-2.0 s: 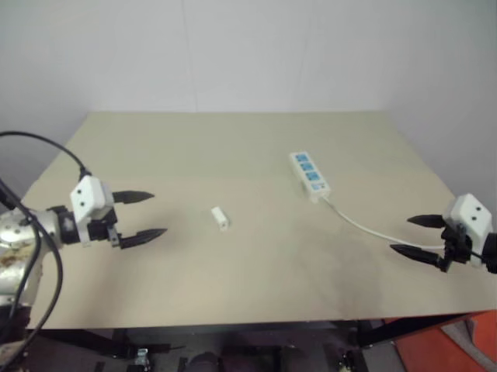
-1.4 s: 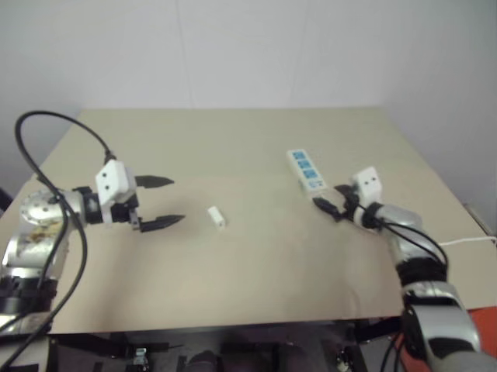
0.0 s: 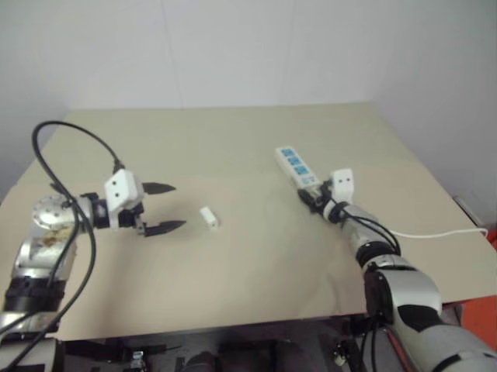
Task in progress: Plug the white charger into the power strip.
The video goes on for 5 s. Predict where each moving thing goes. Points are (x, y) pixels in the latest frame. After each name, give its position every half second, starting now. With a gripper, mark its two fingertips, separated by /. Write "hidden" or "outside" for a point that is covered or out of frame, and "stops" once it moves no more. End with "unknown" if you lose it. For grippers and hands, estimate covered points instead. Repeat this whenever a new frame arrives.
white power strip with blue sockets: (297, 170) (299, 192) (296, 199) (294, 199) (290, 200) (287, 202) (289, 202) (291, 202) stops
left gripper: (176, 188)/(186, 222) (182, 193)/(191, 226) (187, 192)/(196, 225) (188, 191)/(197, 224) (204, 193)/(199, 221) (231, 195)/(201, 216) (235, 211)/(202, 226) (235, 220)/(201, 233) (234, 221)/(203, 232) (230, 222)/(208, 232) (228, 224)/(218, 231)
right gripper: (319, 184)/(297, 190) (326, 208)/(305, 216) (323, 210)/(299, 220) (320, 209)/(295, 218) (317, 208)/(294, 218) (315, 208)/(293, 220) (317, 209)/(294, 221) stops

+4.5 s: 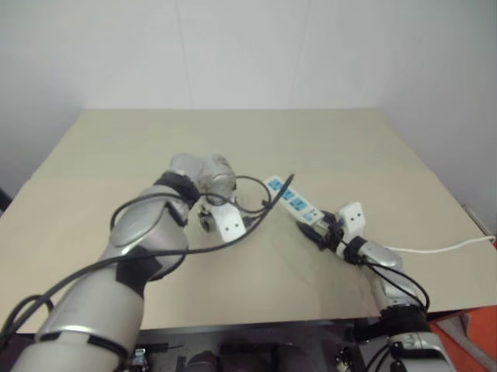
white charger: hidden hidden (258, 169) (241, 195) (231, 222) (238, 228) (245, 232) (243, 233) (241, 233) stops
white power strip with blue sockets: (294, 202) (294, 202) (269, 211) (248, 228) (231, 243) stops
left gripper: (230, 222)/(208, 232) (228, 224)/(218, 231) (267, 164)/(265, 179) (249, 186)/(250, 200) (240, 210)/(242, 224) (249, 217)/(249, 231) (256, 224)/(256, 236) (253, 223)/(253, 235) (250, 222)/(251, 234) (251, 223)/(252, 236) (251, 227)/(252, 240)
right gripper: (320, 210)/(297, 222) (320, 211)/(297, 222) (299, 212)/(282, 231) (278, 221)/(269, 244) (261, 227)/(259, 254) (260, 228)/(258, 255) stops

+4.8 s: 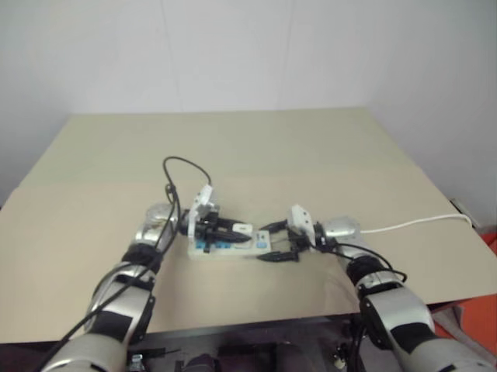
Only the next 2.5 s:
left gripper: (252, 226)/(252, 238) (249, 229)/(251, 243) (247, 232)/(250, 247) (243, 231)/(246, 252) (228, 230)/(228, 258) (206, 228)/(202, 263)
right gripper: (259, 229)/(256, 257) (258, 230)/(255, 258) (257, 232)/(254, 260) (257, 234)/(254, 261) (257, 234)/(254, 261) (272, 232)/(273, 261)

